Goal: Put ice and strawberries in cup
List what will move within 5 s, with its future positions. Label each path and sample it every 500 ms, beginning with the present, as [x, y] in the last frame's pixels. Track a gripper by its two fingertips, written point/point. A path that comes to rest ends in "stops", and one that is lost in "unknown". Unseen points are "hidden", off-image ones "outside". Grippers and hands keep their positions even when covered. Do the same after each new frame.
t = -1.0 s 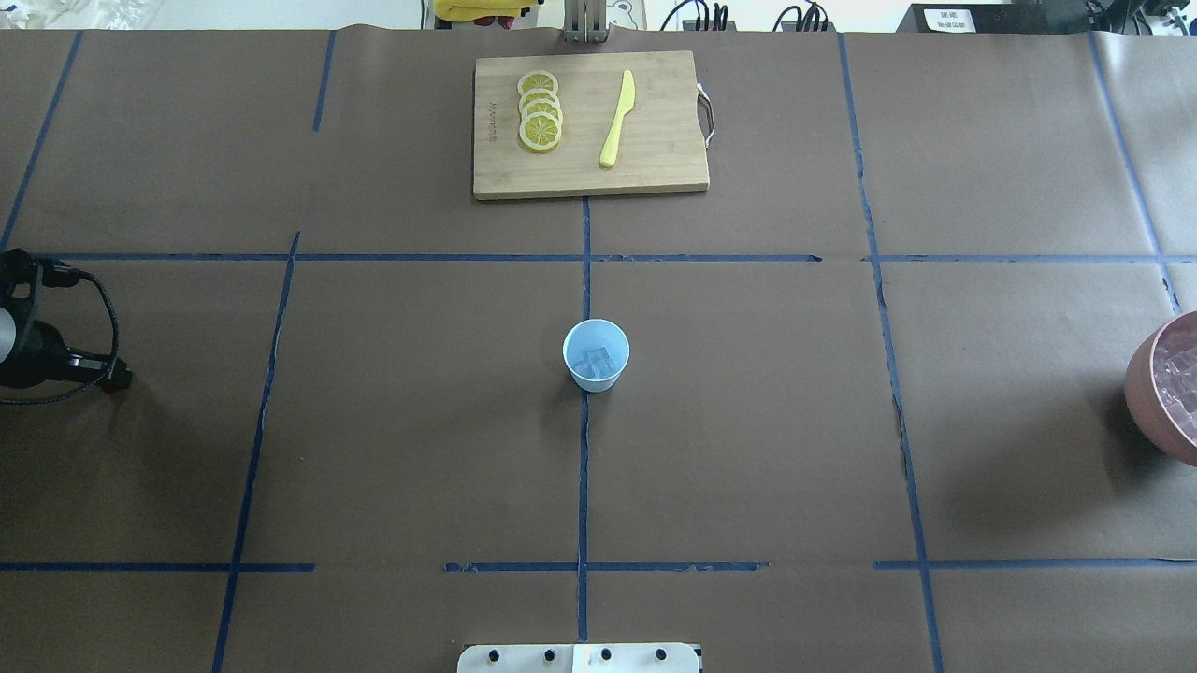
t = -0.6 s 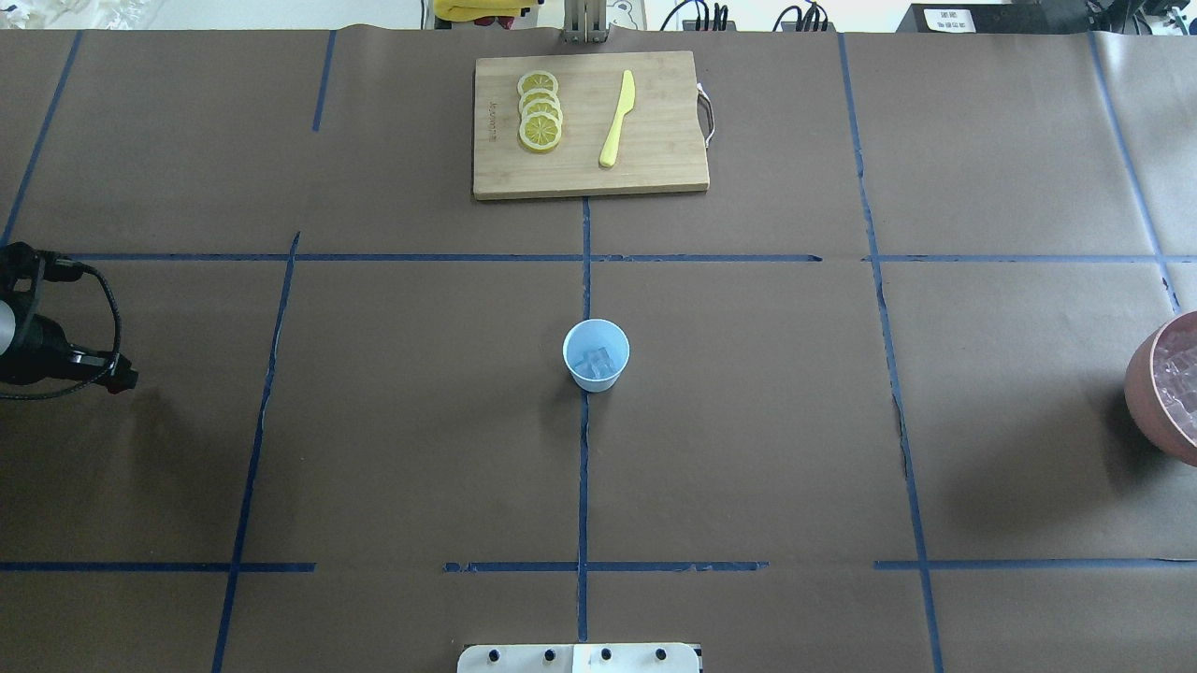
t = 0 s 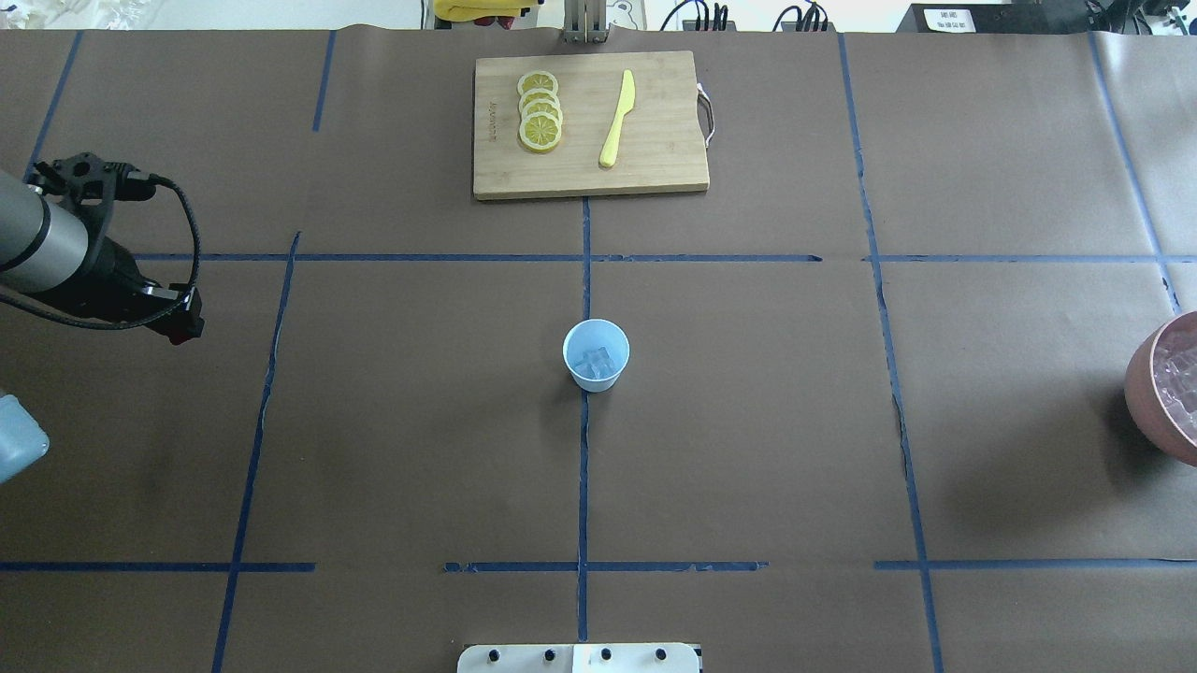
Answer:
red strawberry: hidden [311, 306] [474, 322] [564, 343] [590, 354] [588, 363] stops
black robot gripper: [172, 335]/[191, 333] [302, 308]/[323, 306] [463, 324]/[486, 322] [553, 343]/[577, 342] [579, 353]/[603, 353] [565, 352]/[621, 349] [500, 340]/[569, 338] [261, 292]/[316, 295] [54, 250]/[95, 258] outside outside

